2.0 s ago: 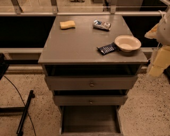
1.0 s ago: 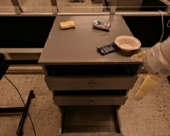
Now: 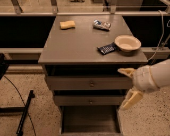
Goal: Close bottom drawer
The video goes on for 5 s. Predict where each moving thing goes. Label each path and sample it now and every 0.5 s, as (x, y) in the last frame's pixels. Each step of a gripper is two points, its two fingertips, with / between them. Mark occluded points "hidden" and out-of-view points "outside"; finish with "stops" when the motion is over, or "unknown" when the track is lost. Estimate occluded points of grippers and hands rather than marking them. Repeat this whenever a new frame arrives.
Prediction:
robot gripper: (118, 70)/(121, 109) (105, 78)/(108, 117) (99, 81)/(103, 120) (99, 82)/(103, 120) (98, 86)/(102, 122) (98, 95)/(104, 128) (97, 97)/(104, 129) (97, 99)/(104, 130) (97, 101)/(104, 131) (97, 104)/(104, 133) (97, 109)/(104, 135)

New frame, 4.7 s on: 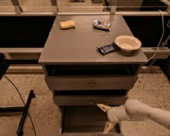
robot gripper: (97, 104)/(104, 134) (97, 112)/(104, 135) (97, 118)/(102, 134) (96, 123)/(99, 132) (96, 128)/(96, 130) (97, 130)/(97, 132) (97, 131)/(98, 133) (98, 133)/(98, 135) (98, 135)/(99, 135) stops

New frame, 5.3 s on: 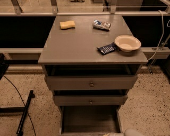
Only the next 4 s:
gray wooden drawer with knob: (91, 122) (91, 122) (91, 121) (90, 120) (90, 118) (90, 116) (90, 114) (90, 112) (90, 110)
robot gripper: (100, 135)/(100, 135) (99, 135)/(99, 135) (98, 135)/(99, 135) (97, 133)/(97, 134) (95, 130)/(95, 132) (95, 126)/(95, 128) (94, 121)/(94, 122) (94, 117)/(94, 119) (94, 113)/(94, 115)

